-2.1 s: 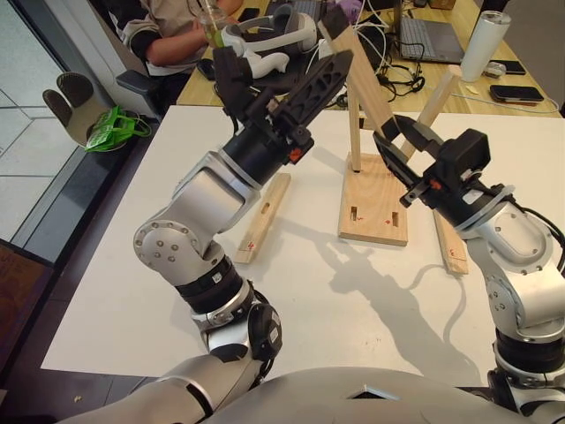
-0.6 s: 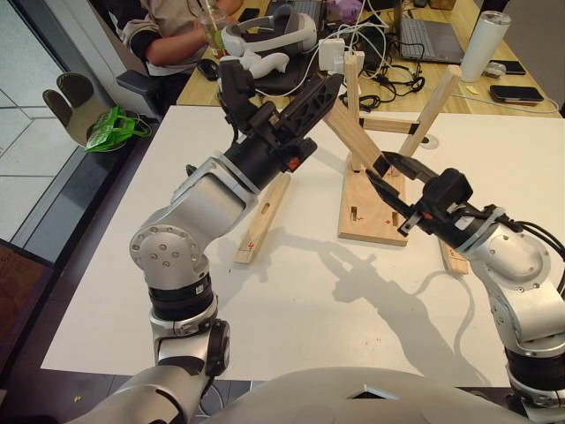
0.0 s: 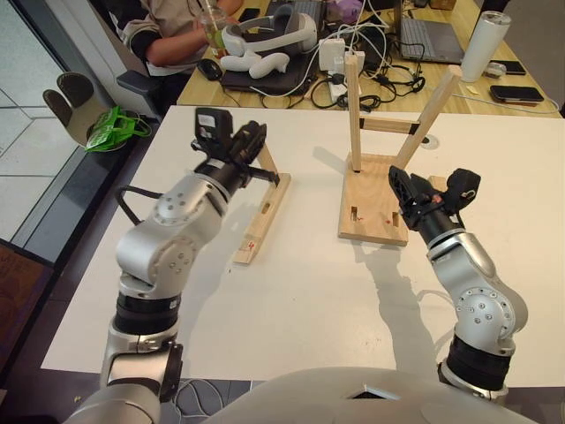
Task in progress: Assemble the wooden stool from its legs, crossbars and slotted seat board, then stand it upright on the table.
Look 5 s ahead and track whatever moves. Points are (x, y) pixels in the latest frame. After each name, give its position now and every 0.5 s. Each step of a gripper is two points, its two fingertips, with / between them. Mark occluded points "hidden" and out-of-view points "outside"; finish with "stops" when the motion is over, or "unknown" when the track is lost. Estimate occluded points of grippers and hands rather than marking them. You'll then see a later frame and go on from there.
wooden crossbar with black ends: (263, 157) (258, 180) (257, 186) (258, 185) (257, 187) (249, 191) (234, 160) (212, 74) (214, 45) (250, 102) (262, 142)
wooden leg marked 4: (263, 217) (263, 217) (263, 217) (263, 217) (263, 218) (257, 221) (245, 190) (228, 107) (230, 80) (259, 136) (268, 173)
left gripper: (265, 125)/(255, 122) (263, 153)/(253, 151) (263, 161)/(253, 159) (265, 160)/(254, 158) (263, 162)/(252, 160) (254, 167)/(244, 165) (247, 171)/(237, 170) outside outside (271, 97)/(258, 94) (268, 114)/(256, 110)
right gripper: (391, 166)/(412, 173) (411, 153)/(442, 150) (422, 148)/(457, 142) (398, 153)/(430, 151) (382, 158)/(411, 159) (384, 159)/(412, 161) (384, 160)/(412, 161) (383, 159)/(410, 160) (382, 158)/(409, 159) stops

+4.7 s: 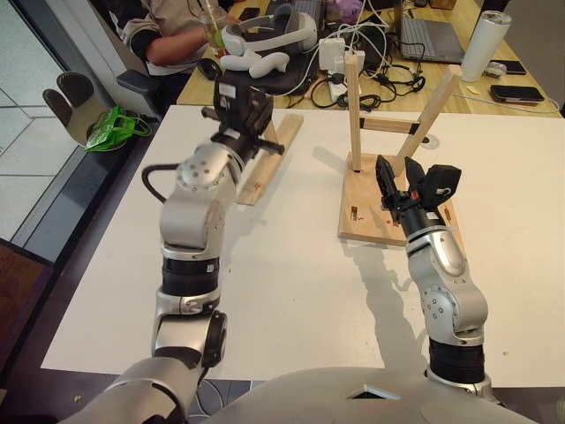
wooden crossbar with black ends: (264, 125) (260, 153) (256, 181) (271, 180) (289, 176) (292, 183) stops
wooden leg marked 4: (271, 159) (266, 183) (261, 207) (276, 208) (292, 205) stops
left gripper: (271, 97)/(258, 94) (266, 125)/(254, 122) (261, 153)/(251, 150) (279, 151)/(269, 148) (298, 140)/(281, 138) (308, 111)/(276, 108) (309, 65)/(270, 62) (304, 66)/(265, 63) (303, 103)/(269, 101) (308, 132)/(278, 127) (318, 156)/(290, 145)

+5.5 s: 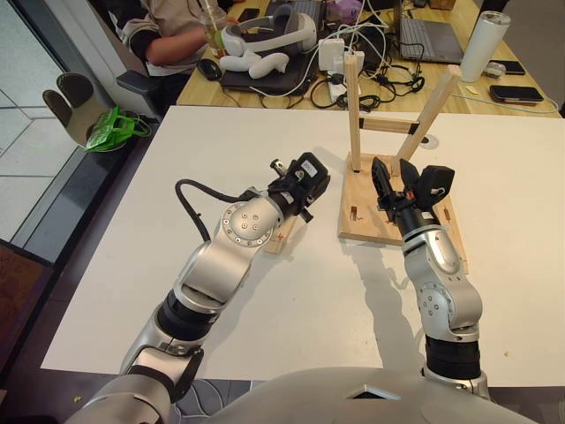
wooden crossbar with black ends: (290, 183) (275, 186) (261, 188) (249, 190) (251, 181) (262, 99) (274, 0) (316, 7) (317, 9) (320, 25) (345, 132)
wooden leg marked 4: (291, 209) (288, 207) (282, 204) (276, 201) (276, 198) (286, 128) (298, 40) (335, 58) (334, 57) (344, 77) (399, 117)
left gripper: (328, 179)/(302, 163) (285, 178)/(260, 168) (265, 193)/(245, 186) (262, 219)/(248, 214) (261, 224)/(251, 218) (259, 169)/(247, 156) (256, 99)/(241, 79) (284, 110)/(274, 89) (277, 106)/(266, 85) (291, 128)/(272, 103) (204, 132)/(159, 134)
right gripper: (375, 156)/(402, 159) (375, 157)/(402, 159) (375, 158)/(402, 159) (376, 158)/(402, 160) (376, 158)/(402, 160) (384, 88)/(396, 107) (395, 0)/(388, 40) (393, 0)/(417, 0) (381, 0)/(432, 9) (382, 20)/(418, 23) (407, 64)/(441, 71)

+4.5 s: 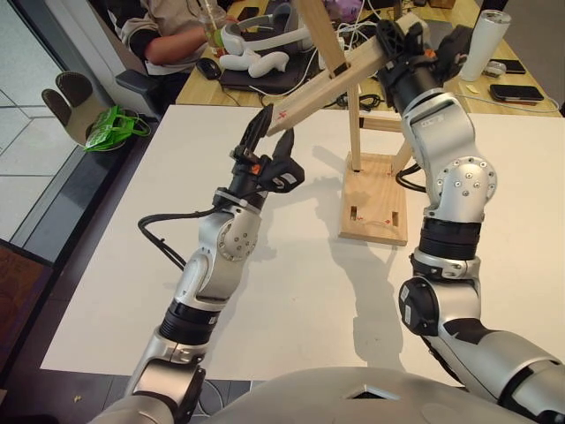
wooden crossbar with black ends: (320, 25) (345, 132) (383, 181) (374, 182) (385, 180) (386, 193) (388, 195) (386, 196) (382, 186) (385, 170) (394, 170)
wooden leg marked 4: (344, 77) (399, 117) (427, 174) (418, 177) (428, 179) (432, 188) (438, 192) (437, 194) (433, 188) (434, 175) (441, 174)
slotted wooden seat board: (374, 199) (374, 199) (373, 199) (371, 198) (376, 197) (375, 201) (374, 202) (374, 202) (375, 197) (380, 187) (385, 185)
wooden leg: (354, 115) (354, 115) (354, 114) (355, 113) (358, 113) (352, 119) (352, 118) (356, 118) (367, 112) (381, 102) (380, 101)
wooden leg: (426, 122) (426, 122) (426, 122) (426, 122) (428, 121) (423, 124) (424, 124) (427, 126) (435, 127) (445, 122) (447, 116)
wooden crossbar with black ends: (388, 125) (388, 125) (388, 125) (389, 125) (391, 125) (386, 129) (388, 129) (390, 130) (399, 126) (410, 118) (411, 115)
left gripper: (291, 128)/(272, 103) (204, 132)/(159, 134) (191, 118)/(144, 120) (199, 116)/(153, 117) (205, 115)/(159, 117) (205, 114)/(159, 116) (207, 113)/(162, 116) (209, 115)/(165, 117) (212, 117)/(168, 119) (210, 118)/(166, 120) (201, 121)/(158, 124)
right gripper: (382, 20)/(418, 23) (407, 64)/(441, 71) (436, 129)/(460, 135) (426, 133)/(452, 138) (440, 136)/(465, 141) (436, 155)/(469, 160) (453, 77)/(512, 76) (463, 62)/(531, 62) (447, 100)/(511, 103) (464, 93)/(520, 95) (490, 164)/(543, 168)

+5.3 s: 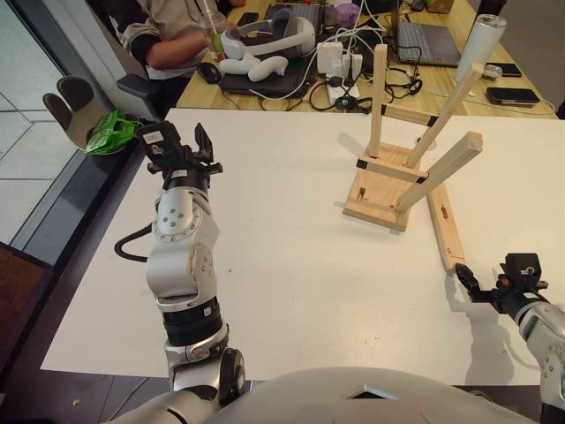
wooden leg marked 3: (445, 223) (447, 217) (448, 216) (456, 217) hidden (371, 18) (337, 47) (334, 64) (280, 97) (258, 123) (301, 144)
left gripper: (199, 123)/(155, 126) (212, 120)/(169, 123) (220, 117)/(177, 118) (232, 132)/(190, 134) outside outside outside (305, 0)/(274, 0) (257, 39)/(229, 41) (240, 74)/(216, 79) (283, 96)/(262, 103)
right gripper: (456, 264)/(510, 266) (442, 231)/(491, 232) (432, 224)/(472, 229) (466, 189)/(487, 194) (504, 24)/(534, 22) (379, 41)/(422, 24) (345, 98)/(381, 67) (348, 118)/(380, 86) outside (533, 159)/(563, 175) (503, 164)/(540, 184)

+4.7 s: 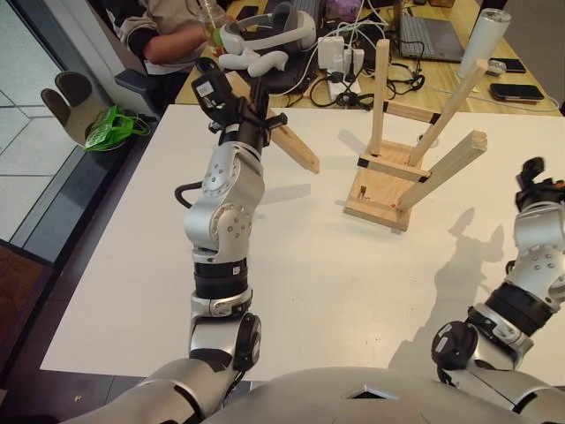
wooden crossbar with black ends: (394, 170) (394, 170) (394, 170) (394, 175) (388, 178) (361, 173) (347, 168) (344, 171) (342, 171) (340, 171) (348, 169)
wooden leg marked 4: (441, 174) (441, 174) (441, 174) (441, 180) (435, 183) (407, 170) (391, 166) (388, 167) (386, 168) (385, 168) (391, 161)
wooden leg marked 3: (277, 127) (317, 155) (334, 162) (345, 164) (349, 166) (320, 167) (305, 163) (301, 166) (299, 164) (297, 162) (306, 164)
slotted wooden seat board: (384, 185) (384, 185) (384, 185) (384, 189) (379, 192) (358, 191) (339, 184) (337, 183) (337, 184) (336, 184) (340, 180)
wooden leg: (380, 101) (380, 101) (380, 101) (382, 103) (376, 106) (338, 109) (314, 103) (312, 103) (312, 103) (312, 103) (306, 103)
wooden leg: (447, 116) (447, 116) (447, 116) (450, 121) (445, 123) (408, 113) (382, 108) (380, 107) (380, 108) (380, 108) (373, 103)
wooden crossbar with black ends: (411, 115) (411, 115) (411, 115) (414, 119) (408, 121) (371, 117) (348, 111) (345, 112) (345, 112) (345, 112) (339, 110)
left gripper: (260, 79)/(237, 85) (299, 108)/(279, 115) (320, 115)/(300, 123) (348, 114)/(328, 117) (362, 116)/(341, 115) (322, 120)/(303, 121) (310, 113)/(291, 114) (306, 109)/(284, 111) (301, 69)/(267, 69) (297, 29)/(250, 27) (322, 48)/(273, 45)
right gripper: (533, 159)/(563, 175) (483, 168)/(524, 191) (461, 176)/(502, 198) (452, 184)/(495, 197) (447, 183)/(492, 193) (456, 152)/(501, 174) (448, 150)/(493, 170) (418, 162)/(457, 177) stops

